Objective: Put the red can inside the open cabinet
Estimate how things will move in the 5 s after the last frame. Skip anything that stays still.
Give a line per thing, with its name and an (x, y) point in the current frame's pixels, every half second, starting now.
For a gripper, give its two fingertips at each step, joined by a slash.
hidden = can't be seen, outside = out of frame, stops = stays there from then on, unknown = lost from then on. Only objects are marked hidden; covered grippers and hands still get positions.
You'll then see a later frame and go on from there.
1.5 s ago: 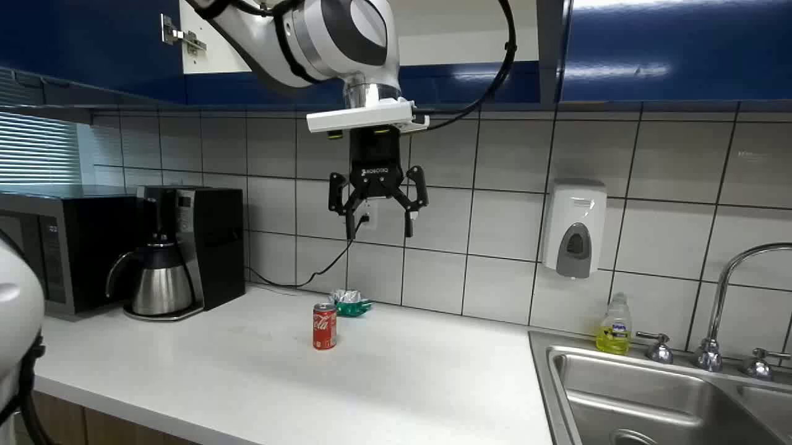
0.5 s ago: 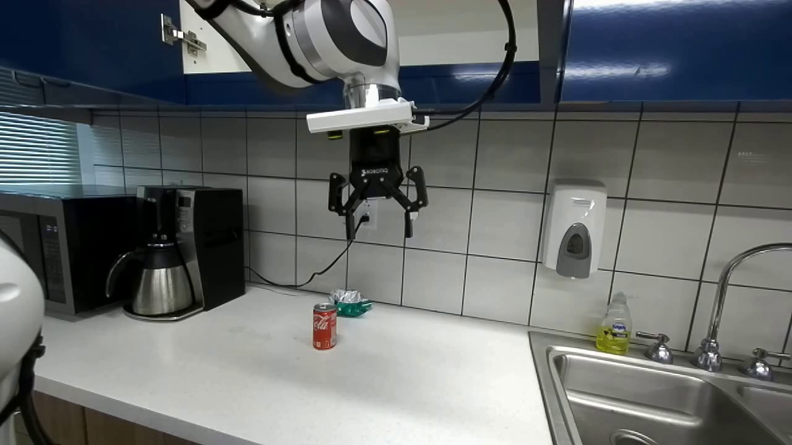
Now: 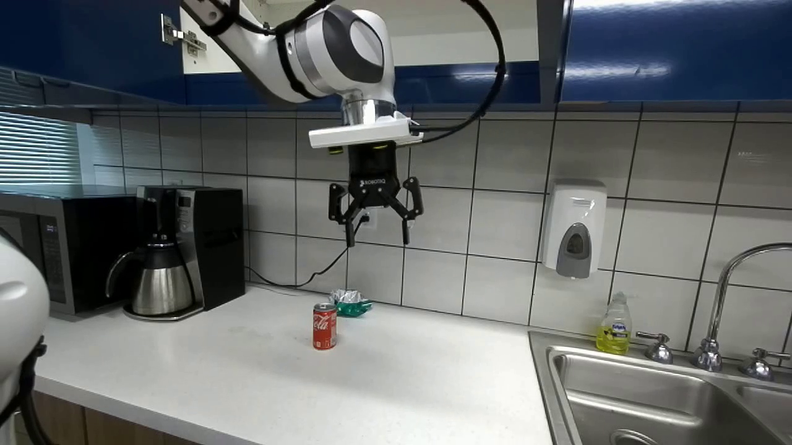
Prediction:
gripper: (406, 244)/(354, 248) (396, 280)/(351, 284) (386, 303)/(343, 308) (364, 313)/(324, 318) (350, 323)/(310, 327) (346, 326)/(307, 331) stops

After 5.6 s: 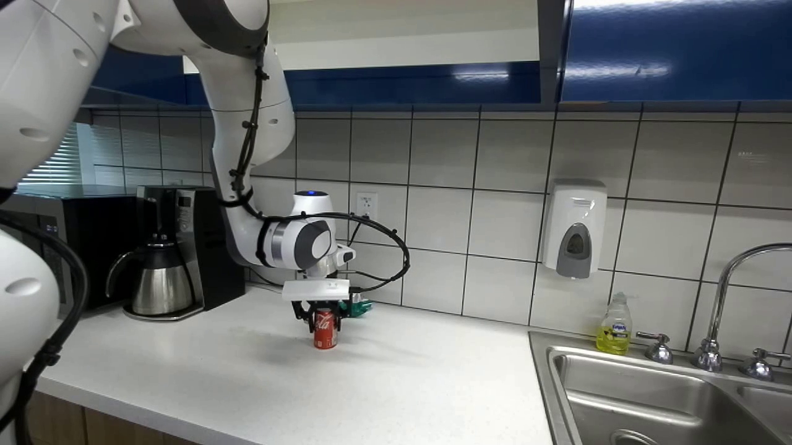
red soda can: (325, 326) (327, 325) (346, 320) (350, 307) (344, 279) (337, 241) (336, 186) (336, 123) (339, 79) (344, 45) (351, 25)
gripper: (338, 328)/(313, 331) (338, 328)/(315, 330) (363, 325)/(340, 328) (365, 311)/(341, 314) (359, 287)/(333, 290) (354, 249)/(325, 251) (351, 192)/(321, 196) (354, 121)/(323, 127) (357, 75)/(327, 82) (361, 40)/(332, 49) (367, 23)/(339, 32)

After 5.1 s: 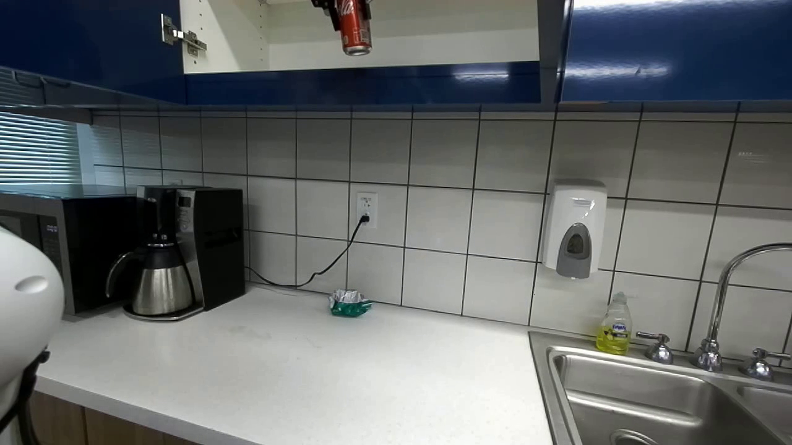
red soda can: (353, 22) (372, 25) (385, 35) (392, 42) stops
gripper: (370, 20)/(342, 30) (387, 20)/(361, 30) (400, 36)/(375, 44) (407, 46)/(382, 53) (414, 41)/(378, 53) (413, 37)/(377, 47) (411, 31)/(374, 42) (404, 17)/(362, 28) (384, 10)/(338, 22) (368, 73)/(320, 81) (357, 166)/(309, 171)

